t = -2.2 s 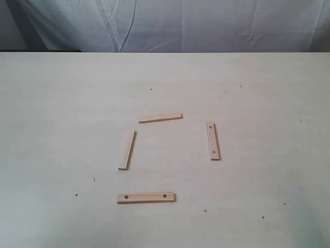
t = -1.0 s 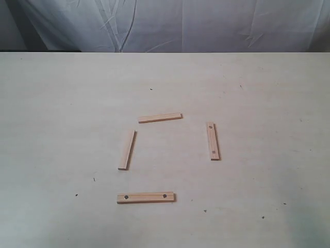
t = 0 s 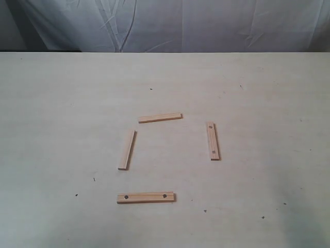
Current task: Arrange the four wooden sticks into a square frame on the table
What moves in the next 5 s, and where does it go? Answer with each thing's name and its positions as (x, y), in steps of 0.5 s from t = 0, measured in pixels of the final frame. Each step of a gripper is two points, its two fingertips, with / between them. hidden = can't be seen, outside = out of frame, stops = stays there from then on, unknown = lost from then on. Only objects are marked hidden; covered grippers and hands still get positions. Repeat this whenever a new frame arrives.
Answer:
wooden stick with two dots: (213, 141) (213, 141) (213, 141) (213, 141) (213, 141) (201, 132) (180, 118) (174, 122) (176, 126) stops
robot's right gripper: outside outside (291, 94)/(291, 94) (215, 122)/(215, 122) (205, 137)/(225, 138) (208, 143)/(220, 144) (179, 120)/(189, 121) (170, 127)/(179, 127) (167, 128)/(184, 126) (184, 114)/(188, 114) (223, 119)/(224, 119)

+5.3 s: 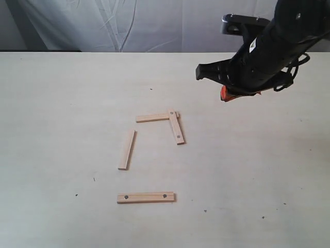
plain wooden stick: (127, 150) (127, 150) (127, 150) (127, 150) (127, 150) (131, 143) (140, 125) (143, 126) (145, 129) stops
robot's left gripper: outside outside outside (112, 132)/(112, 132) (122, 144)/(137, 149) (125, 149)/(134, 152) (138, 115)/(148, 114) (143, 128)/(152, 127) (143, 130)/(152, 128) (140, 129)/(154, 128) (98, 100)/(105, 100)
robot's right gripper: (222, 98)/(223, 98) (227, 103)/(227, 103) (223, 97)/(223, 97) (225, 102)/(225, 102) (241, 99)/(242, 99) (241, 98)/(241, 98) (241, 96)/(241, 96) (241, 96)/(241, 96) (241, 96)/(241, 96) (241, 96)/(241, 96) (236, 108)/(236, 108)

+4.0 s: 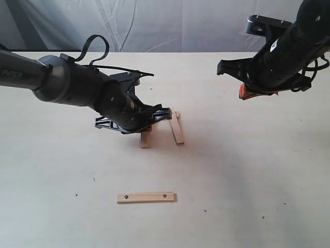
wooden stick with two dots: (146, 197) (146, 197) (146, 197) (146, 197) (146, 197) (151, 185) (162, 131) (164, 137) stops
robot's left gripper: (143, 130)/(152, 128) (140, 129)/(154, 128) (98, 100)/(105, 100) (83, 101)/(83, 101) (55, 104)/(56, 104) (60, 102)/(60, 102) (61, 98)/(61, 98) (61, 96)/(61, 96) (61, 96)/(61, 96) (77, 86)/(77, 86) (69, 66)/(69, 66)
robot's right gripper: (241, 96)/(241, 96) (241, 96)/(241, 96) (236, 108)/(236, 108) (150, 181)/(151, 180) (138, 209)/(147, 190) (144, 210)/(147, 199) (156, 133)/(157, 123) (161, 145)/(160, 136) (161, 148)/(159, 130) (181, 110)/(181, 110) (257, 111)/(257, 111)

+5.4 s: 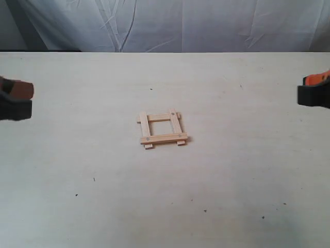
robot's left gripper: (27, 90)/(27, 90) outside outside outside outside outside outside outside outside outside outside
robot's right gripper: (306, 86)/(306, 86) outside outside outside outside stops

